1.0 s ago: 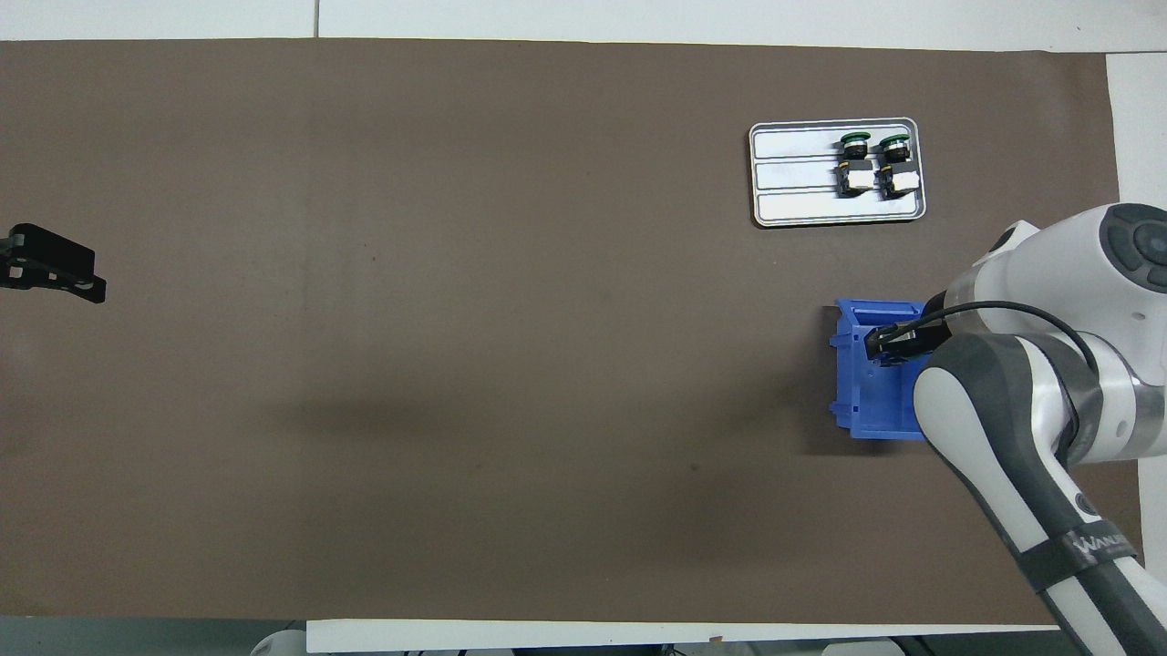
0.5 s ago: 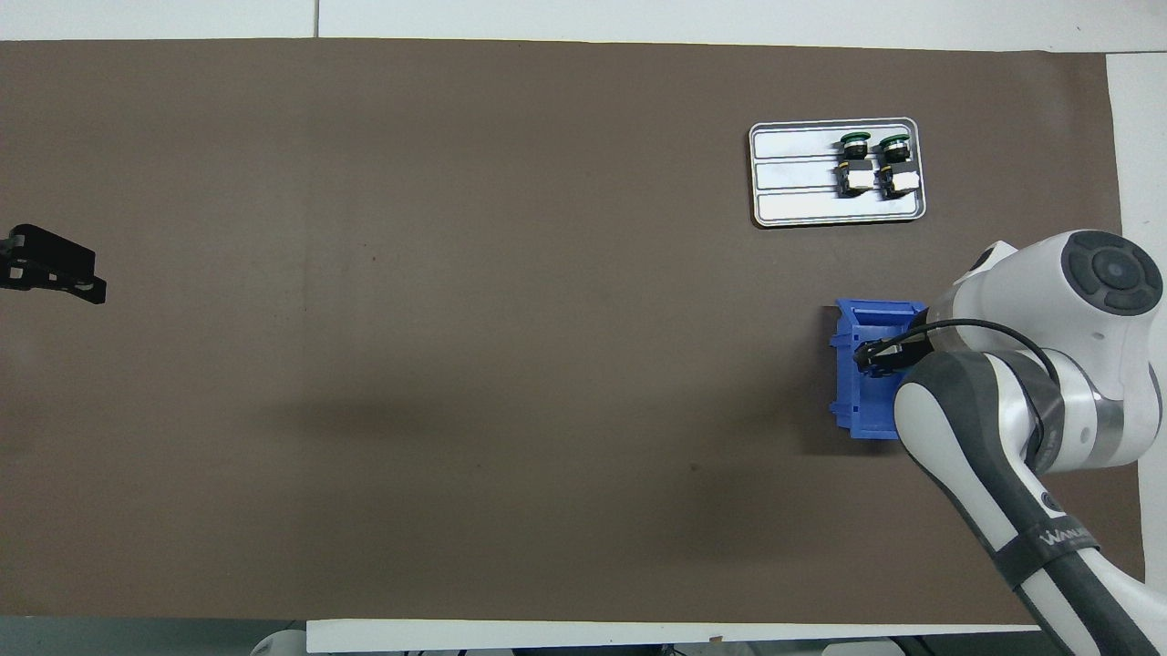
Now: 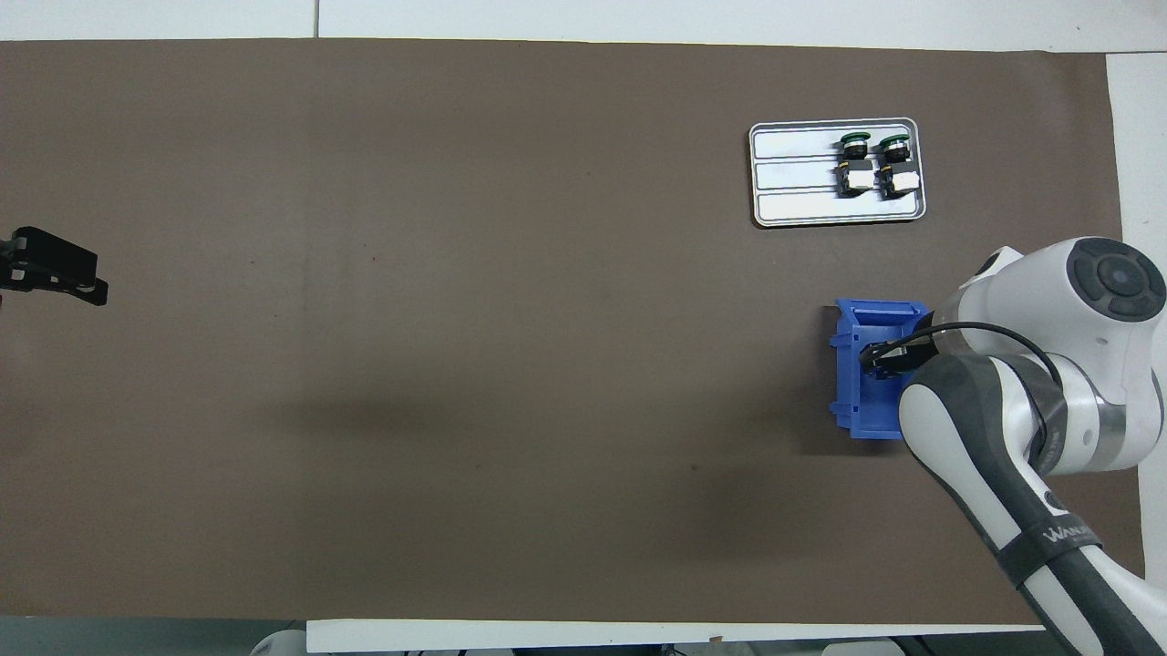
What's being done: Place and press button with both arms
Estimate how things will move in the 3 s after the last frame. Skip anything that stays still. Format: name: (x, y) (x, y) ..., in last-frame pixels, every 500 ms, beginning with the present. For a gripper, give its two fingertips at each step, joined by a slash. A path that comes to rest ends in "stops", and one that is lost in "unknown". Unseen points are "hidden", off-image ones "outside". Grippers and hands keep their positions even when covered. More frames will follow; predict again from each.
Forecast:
robot's right gripper: (902, 366)/(878, 368) (904, 367)/(879, 369) (906, 366)/(877, 369) (910, 365)/(877, 368) (924, 358)/(887, 360) (1011, 315)/(931, 319) (1155, 289)/(1052, 290)

